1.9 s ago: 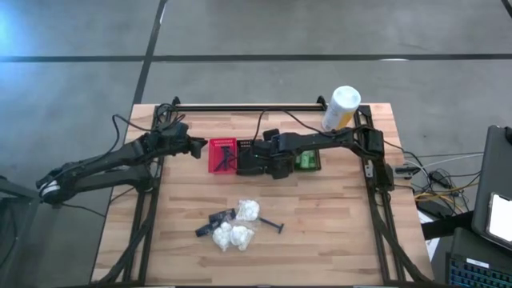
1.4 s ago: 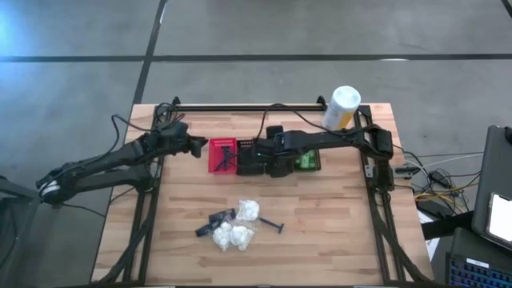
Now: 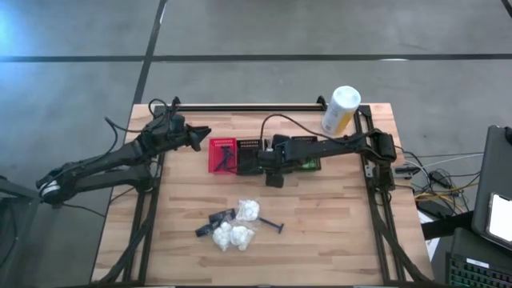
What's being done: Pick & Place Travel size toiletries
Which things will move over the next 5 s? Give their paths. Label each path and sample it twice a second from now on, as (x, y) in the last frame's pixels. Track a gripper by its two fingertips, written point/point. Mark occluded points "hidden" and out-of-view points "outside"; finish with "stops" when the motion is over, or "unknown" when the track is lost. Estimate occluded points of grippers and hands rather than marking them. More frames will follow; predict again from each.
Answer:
robot's right gripper: (271, 170)/(274, 152) (267, 173)/(269, 157) (266, 176)/(269, 161) (265, 166)/(268, 155) (266, 166)/(268, 156) (261, 172)/(265, 161) (262, 203)/(268, 196) (254, 222)/(265, 218) (252, 229)/(262, 228) (251, 223)/(262, 224) (251, 215)/(257, 215)

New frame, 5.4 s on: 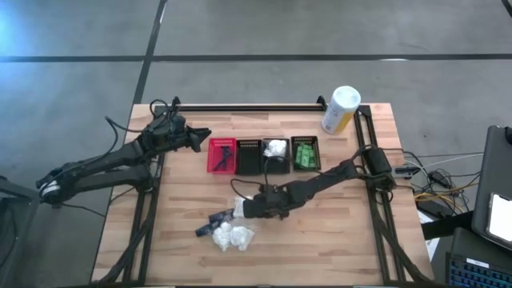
white bagged toiletry: (244, 207) (246, 202) (256, 167) hidden hidden (274, 160) (274, 160) (274, 161) hidden hidden hidden
robot's right gripper: (254, 215)/(254, 215) (251, 202)/(251, 202) (263, 168)/(263, 168) (268, 157)/(268, 157) (276, 155)/(276, 155) (280, 160)/(284, 161) (283, 158)/(293, 157) (280, 160)/(283, 160) (274, 169)/(275, 168) (274, 161)/(275, 161) (267, 156)/(269, 155)

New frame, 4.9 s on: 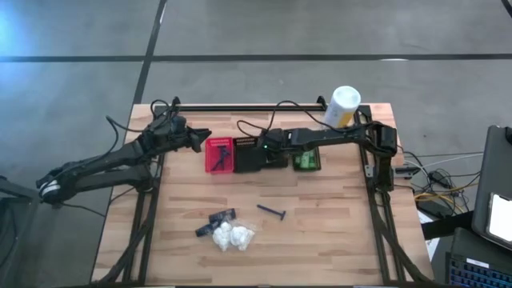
robot's right gripper: (268, 156)/(270, 156) (262, 166)/(269, 164) (253, 171)/(261, 168) (246, 179)/(254, 177) (241, 210)/(249, 208) (229, 229)/(235, 224) (232, 214)/(237, 207) (253, 218)/(255, 209) (270, 216)/(270, 206) (270, 215)/(274, 206) (256, 226)/(263, 222)

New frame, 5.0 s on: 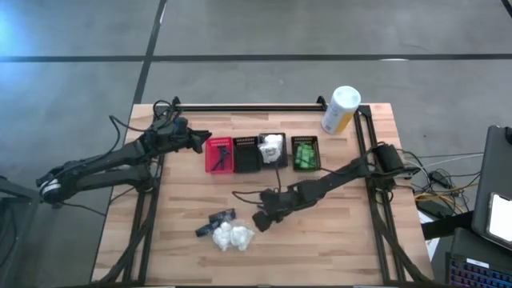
white bagged toiletry: (242, 237) (242, 237) (242, 237) (241, 237) (241, 237) (239, 235) (238, 234) (252, 178) hidden hidden hidden
robot's right gripper: (256, 226)/(263, 222) (244, 228)/(255, 225) (238, 222)/(250, 220) (241, 229)/(254, 228) (238, 237)/(251, 238) (238, 234)/(249, 235) (241, 232)/(242, 232) (261, 186)/(262, 186) (269, 148)/(269, 148) (274, 150)/(275, 149) (275, 157)/(281, 154)

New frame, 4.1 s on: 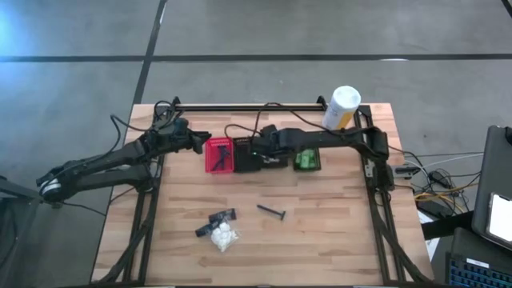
robot's left gripper: (208, 132)/(211, 134) (208, 132)/(211, 134) (208, 132)/(211, 134) (208, 132)/(211, 134) (208, 132)/(211, 134) (208, 132)/(211, 134) (216, 136)/(217, 137) (241, 131)/(244, 132) (261, 126)/(264, 127) stops
robot's right gripper: (269, 148)/(270, 148) (275, 151)/(277, 150) (274, 158)/(281, 155) (270, 161)/(283, 154) (269, 166)/(281, 162) (269, 164)/(273, 162) (266, 165)/(272, 163) (278, 171)/(285, 168) (280, 174)/(286, 173) (278, 179)/(283, 178) (273, 163)/(275, 162)

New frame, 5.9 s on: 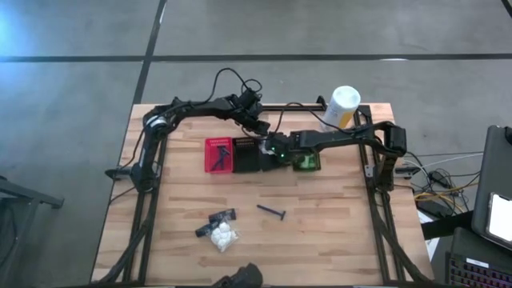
robot's left gripper: (264, 131)/(267, 133) (264, 133)/(267, 135) (265, 135)/(268, 136) (265, 136)/(268, 137) (265, 136)/(268, 137) (264, 136)/(266, 137) (261, 130)/(264, 132) (255, 123)/(258, 125) (245, 120)/(247, 123) (224, 138)/(226, 140) (210, 152)/(212, 154)
robot's right gripper: (271, 166)/(274, 165) (275, 168)/(277, 167) (275, 166)/(278, 165) (273, 157)/(276, 156) (272, 157)/(276, 155) (271, 160)/(276, 158) (273, 164)/(280, 161) (274, 163)/(280, 160) (273, 163)/(278, 160) (261, 165)/(268, 162) (258, 173)/(265, 170)

